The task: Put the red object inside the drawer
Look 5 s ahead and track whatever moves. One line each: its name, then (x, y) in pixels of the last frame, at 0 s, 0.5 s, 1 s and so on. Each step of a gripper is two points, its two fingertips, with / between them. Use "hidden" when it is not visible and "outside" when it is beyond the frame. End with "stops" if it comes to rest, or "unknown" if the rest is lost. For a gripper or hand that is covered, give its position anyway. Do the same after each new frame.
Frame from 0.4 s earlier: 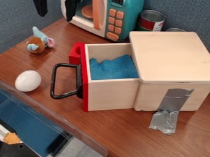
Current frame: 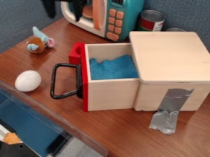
red arch block: (76, 53) (76, 53) (76, 53) (76, 53) (76, 53) (76, 53) (76, 53) (72, 51) (82, 39) (101, 33) (120, 28)
black robot gripper: (52, 18)/(77, 22) (62, 23)/(86, 26) (73, 28)/(95, 31) (79, 33)/(99, 36) (65, 36)/(87, 39) (60, 43)/(81, 45) (59, 54)/(80, 55) (63, 55)/(76, 55) (73, 43)/(86, 43) (91, 37)/(105, 38) (109, 31)/(124, 33)

